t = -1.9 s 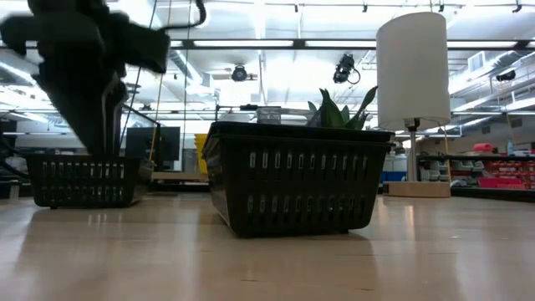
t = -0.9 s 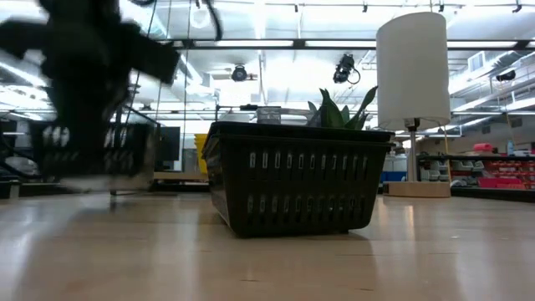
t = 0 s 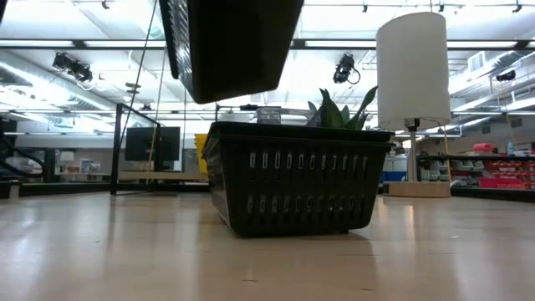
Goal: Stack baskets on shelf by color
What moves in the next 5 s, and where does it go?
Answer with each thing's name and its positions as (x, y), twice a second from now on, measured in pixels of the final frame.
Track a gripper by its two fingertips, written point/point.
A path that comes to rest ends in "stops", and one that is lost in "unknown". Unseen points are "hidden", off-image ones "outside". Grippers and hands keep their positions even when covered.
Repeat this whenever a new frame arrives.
black slotted basket: (232, 42) (222, 80) (211, 118) (202, 148) (199, 149) (196, 150) (188, 148) (160, 134) (132, 120) (137, 128) (152, 141)
black slotted basket: (295, 179) (261, 179) (226, 179) (199, 178) (197, 172) (196, 165) (189, 157) (162, 141) (134, 125) (139, 132) (153, 145)
robot's left gripper: outside outside (217, 116)/(217, 116) (201, 122)/(197, 115) (220, 126)/(216, 118) (210, 170)/(203, 174) (190, 114)/(188, 114) (169, 64)/(167, 64) (127, 104)/(126, 104) (146, 136)/(145, 137) (167, 142)/(166, 142)

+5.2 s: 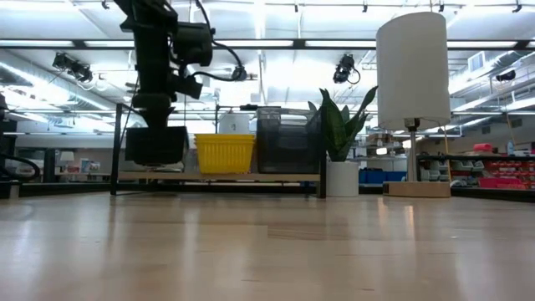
robot's left gripper: (165, 143)/(164, 144) (167, 141)/(165, 144) (160, 144)/(159, 145) (156, 139)/(151, 143) (177, 120)/(173, 125) (214, 122)/(212, 126) (212, 129)/(211, 135) (209, 126)/(208, 132) (206, 106)/(207, 108) (199, 57)/(201, 55) (182, 77)/(182, 75)

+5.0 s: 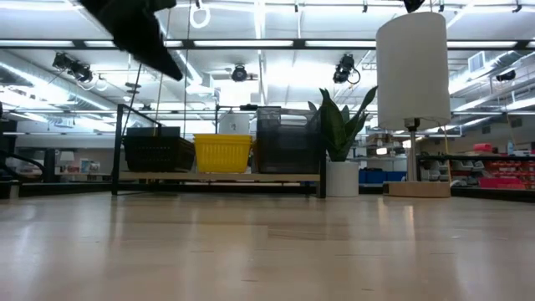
robot's left gripper: (182, 77)/(182, 75) (172, 61)/(171, 56) (155, 65)/(152, 59) (148, 68)/(143, 61) (147, 58)/(142, 51) (147, 59)/(143, 52) stops
robot's right gripper: outside (389, 11)/(389, 11) (417, 12)/(417, 12) (415, 43)/(415, 44) (417, 42)/(417, 42) stops

